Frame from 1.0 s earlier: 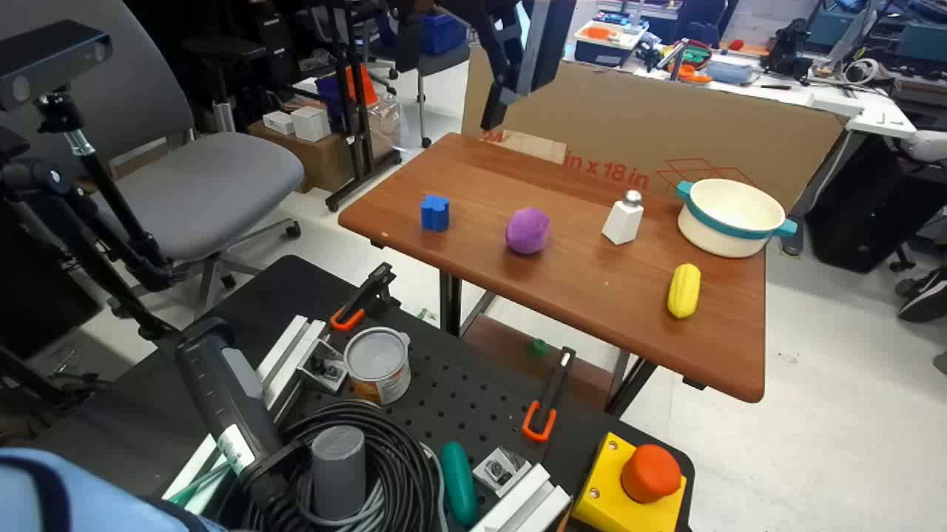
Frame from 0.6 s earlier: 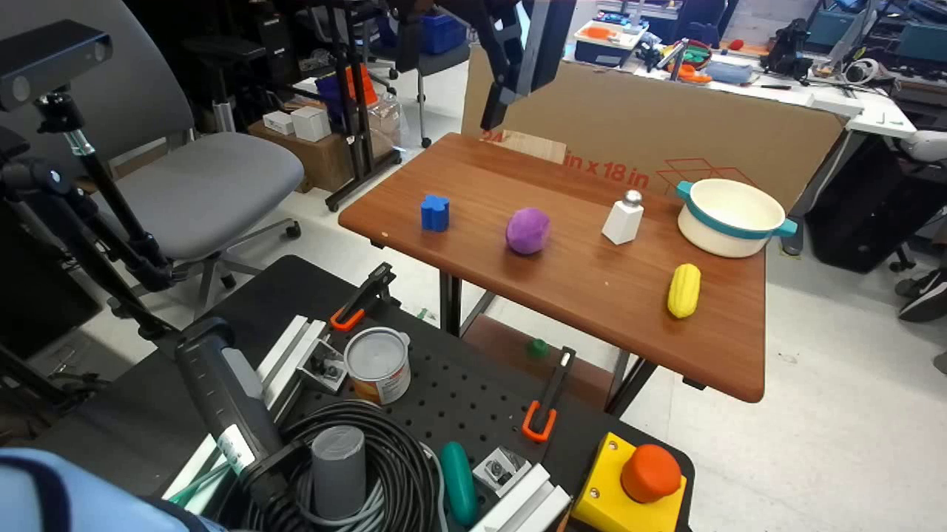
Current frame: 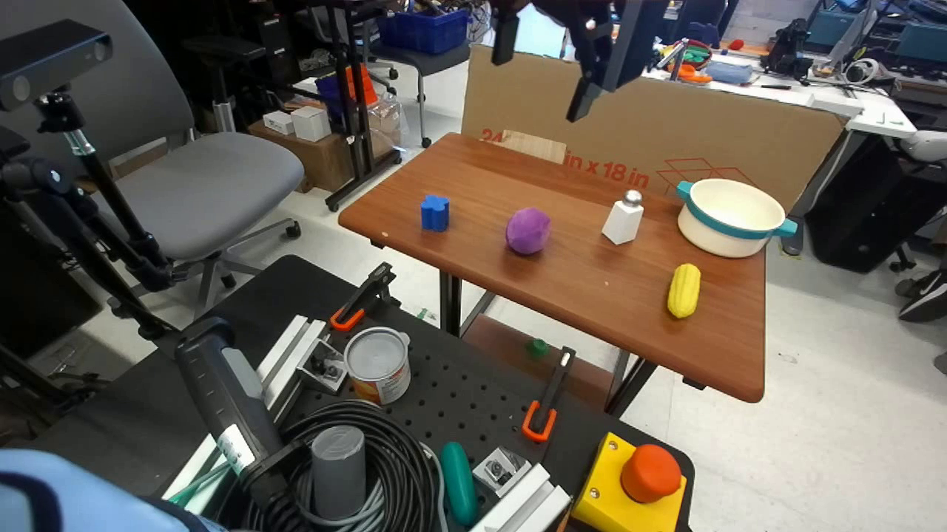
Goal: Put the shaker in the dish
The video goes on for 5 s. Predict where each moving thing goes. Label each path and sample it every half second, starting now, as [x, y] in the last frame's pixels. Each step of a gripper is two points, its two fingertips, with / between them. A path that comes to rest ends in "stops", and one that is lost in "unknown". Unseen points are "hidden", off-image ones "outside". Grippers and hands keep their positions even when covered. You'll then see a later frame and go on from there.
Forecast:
white salt shaker: [623, 219] [623, 219] [623, 219] [623, 219] [622, 217] [632, 186] [699, 123] [748, 139] [737, 175] [728, 204] [723, 207]
gripper: [577, 117]/[508, 67] [642, 157]/[587, 117] [662, 179]/[613, 146] [655, 203]/[611, 174] [638, 230]/[612, 213] [631, 198]/[614, 189] [715, 119]/[696, 110] [758, 152]/[740, 140] [752, 183]/[736, 171] [734, 214]/[719, 203] [732, 219]/[711, 203]

